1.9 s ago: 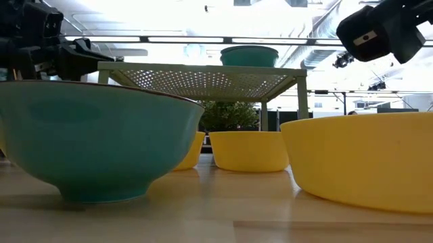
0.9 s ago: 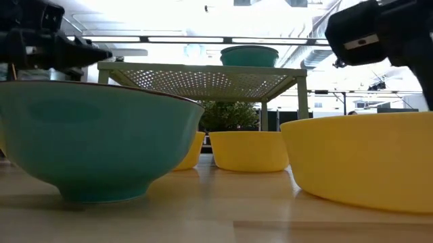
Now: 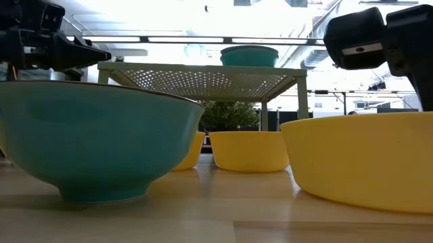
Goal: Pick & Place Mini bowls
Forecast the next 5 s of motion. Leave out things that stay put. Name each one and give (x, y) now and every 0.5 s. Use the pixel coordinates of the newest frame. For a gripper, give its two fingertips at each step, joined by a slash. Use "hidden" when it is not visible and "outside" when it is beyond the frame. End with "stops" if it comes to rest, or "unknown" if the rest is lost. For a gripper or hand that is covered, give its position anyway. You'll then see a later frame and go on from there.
yellow plastic bowl: (386, 161) (386, 161) (384, 155) (349, 59) (295, 12) (257, 1) (246, 0) (248, 0) (253, 4) (237, 7) (227, 5)
robot's left gripper: (109, 54)/(104, 54) (109, 56)/(104, 56) (109, 55)/(104, 55) (108, 54)/(104, 53) (115, 32)/(108, 31) outside outside outside outside outside outside

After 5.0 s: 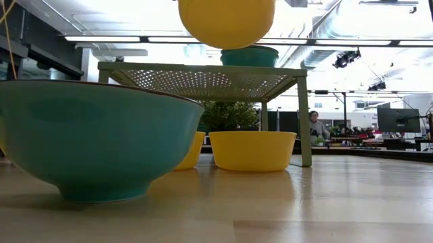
yellow plastic bowl: (227, 5) (219, 3) (212, 0) (215, 4) (205, 17) (191, 32) (177, 43) (174, 58) (174, 65) stops
robot's left gripper: outside outside outside outside (169, 38)/(169, 38) (163, 22)/(163, 22) (161, 41)/(161, 41) (165, 55)/(165, 55) (164, 66)/(164, 66) (163, 68)/(159, 65) (176, 39)/(168, 31)
robot's right gripper: outside outside outside outside outside outside outside/(405, 19) (429, 47)/(401, 59) (432, 44)/(401, 56) outside/(405, 57) outside/(416, 57)

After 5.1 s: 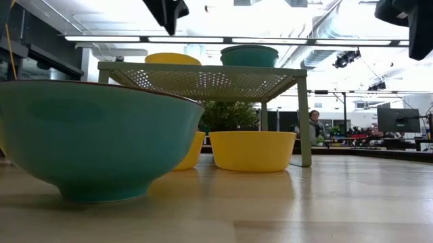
teal ceramic bowl: (96, 137) (96, 137) (96, 137) (96, 137) (96, 137) (96, 137) (96, 137) (96, 137) (96, 137) (112, 134) (149, 108)
robot's left gripper: (170, 35)/(161, 27) (154, 19)/(141, 10) outside (122, 8)/(104, 0) (77, 21)/(43, 4) (51, 1)/outside outside outside outside outside outside
robot's right gripper: outside/(419, 57) outside/(414, 52) outside/(414, 31) outside outside outside (273, 10)/(223, 23) (225, 117)/(179, 101) (205, 132)/(169, 116) (198, 140)/(184, 134) (207, 143)/(206, 142)

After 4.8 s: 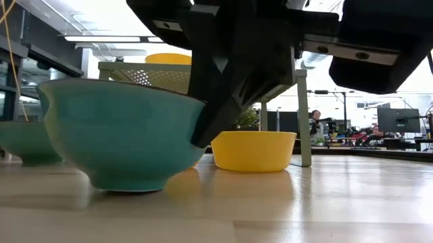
teal ceramic bowl: (124, 132) (187, 72) (249, 12) (259, 2) (255, 29) (249, 44) (248, 49) (253, 45) stops
robot's left gripper: outside outside outside outside outside outside outside outside outside outside (43, 4)/outside
robot's right gripper: (196, 142)/(194, 141) (228, 94)/(227, 94) outside outside (266, 28)/(266, 28) (261, 40)/(260, 40) (260, 49)/(258, 49) (265, 33)/(258, 35) (263, 23)/(257, 24) (303, 14)/(291, 19) (321, 57)/(301, 60)

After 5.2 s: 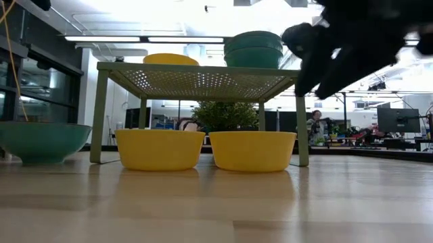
yellow plastic bowl: (252, 151) (252, 151) (252, 151) (252, 151) (256, 148) (265, 141) (266, 124) (236, 68) (206, 11) (189, 1) (200, 4)
robot's left gripper: (44, 1)/outside outside outside outside outside outside outside outside outside outside outside
robot's right gripper: (313, 96)/(296, 94) (295, 114)/(281, 110) (287, 124)/(273, 118) (290, 127)/(273, 118) (287, 156)/(271, 144) (283, 156)/(276, 150) (299, 119)/(299, 119) outside outside outside outside

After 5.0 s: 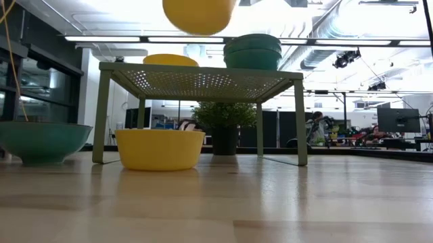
yellow plastic bowl: (200, 4) hidden hidden (199, 0) (197, 0) (194, 0) (183, 0) (169, 0) (164, 9) (170, 34) (175, 49)
robot's left gripper: outside outside outside outside outside outside outside outside (143, 7)/(143, 7) (152, 34)/(152, 34) (156, 54)/(156, 54)
robot's right gripper: outside outside outside outside outside outside outside (328, 2)/(311, 12) (385, 79)/(364, 84) outside/(421, 111) outside/(413, 102)

